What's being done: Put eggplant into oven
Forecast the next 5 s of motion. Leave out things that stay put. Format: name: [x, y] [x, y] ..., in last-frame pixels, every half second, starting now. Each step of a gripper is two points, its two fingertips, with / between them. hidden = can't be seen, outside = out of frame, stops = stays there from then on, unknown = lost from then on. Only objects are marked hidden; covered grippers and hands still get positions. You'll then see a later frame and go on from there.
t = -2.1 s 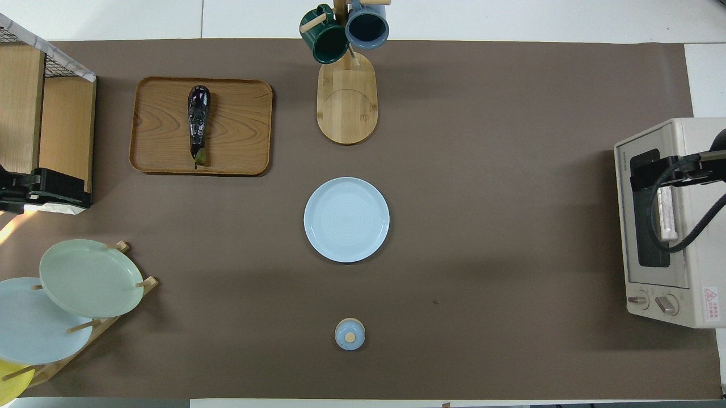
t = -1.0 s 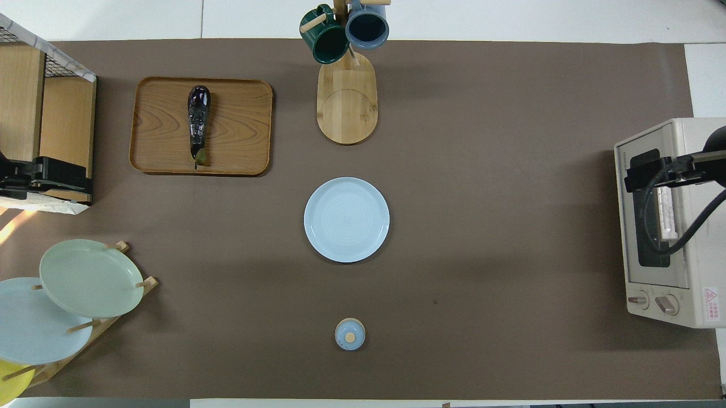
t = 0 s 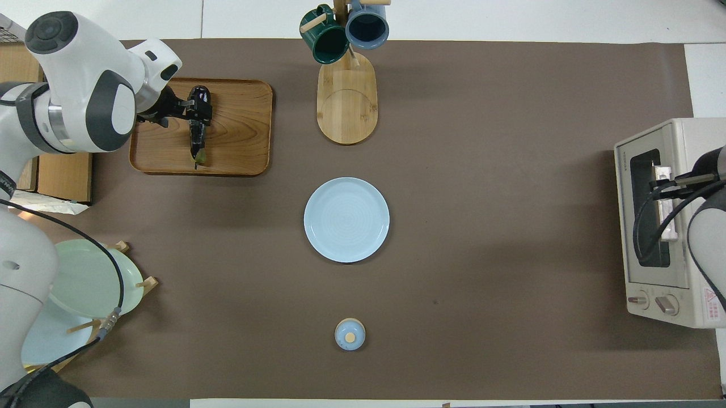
dark purple eggplant: [198, 125] [198, 125] [198, 125] [197, 122] [216, 129] [266, 153] [331, 199] [348, 224] stops
oven door with glass window: [652, 206] [652, 206] [652, 206] [635, 207] [609, 209] [589, 213] stops
robot's left gripper: [205, 119]/[166, 122] [212, 120]/[175, 120] [212, 124]/[179, 123] [208, 126]/[194, 125] [201, 121]/[186, 123] [278, 153]/[260, 157] [339, 190]/[323, 193] [355, 216]/[340, 217] [356, 214]/[334, 216] [300, 180]/[256, 185] [182, 148]/[135, 154]
robot's right gripper: [663, 192]/[662, 192] [668, 193]/[667, 193] [664, 200]/[663, 200] [639, 201]/[639, 201] [576, 203]/[575, 203] [547, 202]/[547, 202] [522, 207]/[522, 207] [518, 205]/[496, 206] [526, 197]/[485, 200] [508, 197]/[466, 203] [364, 209]/[316, 212]

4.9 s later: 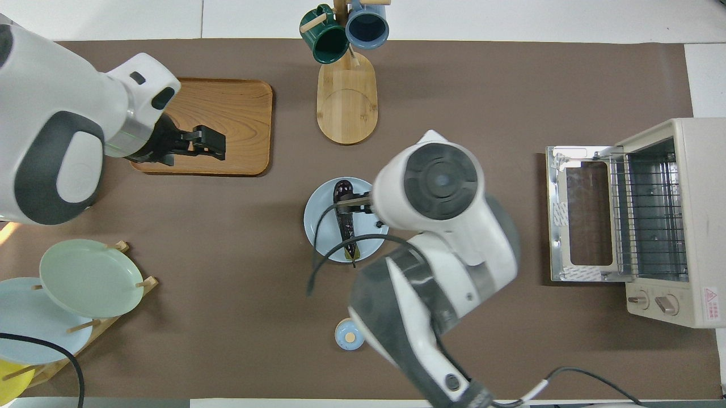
dark purple eggplant: [345, 220] [345, 220] [345, 220] [351, 217] [395, 208] [468, 197] hidden hidden hidden hidden [657, 207]
light blue plate: [346, 220] [346, 220] [346, 220] [352, 218] [397, 211] [479, 203] hidden [661, 222] stops
robot's left gripper: [217, 151]/[170, 157] [121, 161]/[70, 166] [100, 182]/[40, 185] [98, 187]/[38, 190] [92, 194]/[31, 196] [94, 195]/[33, 197] [96, 193]/[35, 195] [95, 188]/[35, 189] stops
robot's right gripper: [407, 201]/[359, 205] [322, 208]/[281, 210] [310, 225]/[291, 227] [309, 226]/[307, 226] [346, 215]/[345, 215] [479, 207]/[478, 208] [587, 223]/[586, 223] [621, 230]/[620, 230] [625, 227]/[610, 231] [598, 208]/[595, 209] [533, 203]/[532, 203]

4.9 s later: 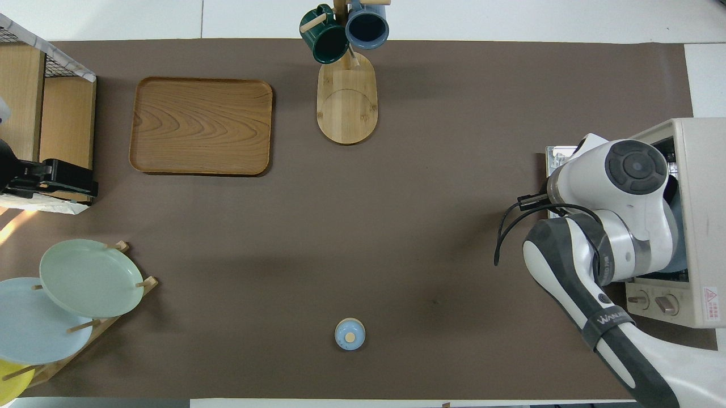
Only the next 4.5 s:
oven door with glass window: [589, 213] [589, 213] [589, 213] [593, 212] [623, 209] [648, 206] stops
robot's right gripper: [537, 201]/[537, 201] [532, 205]/[531, 206] [539, 208]/[539, 208] [546, 207]/[546, 207] [608, 188]/[608, 188] [662, 192]/[661, 193] [661, 194]/[645, 199] [674, 188]/[618, 198] [675, 173]/[617, 182] [702, 167]/[641, 175]

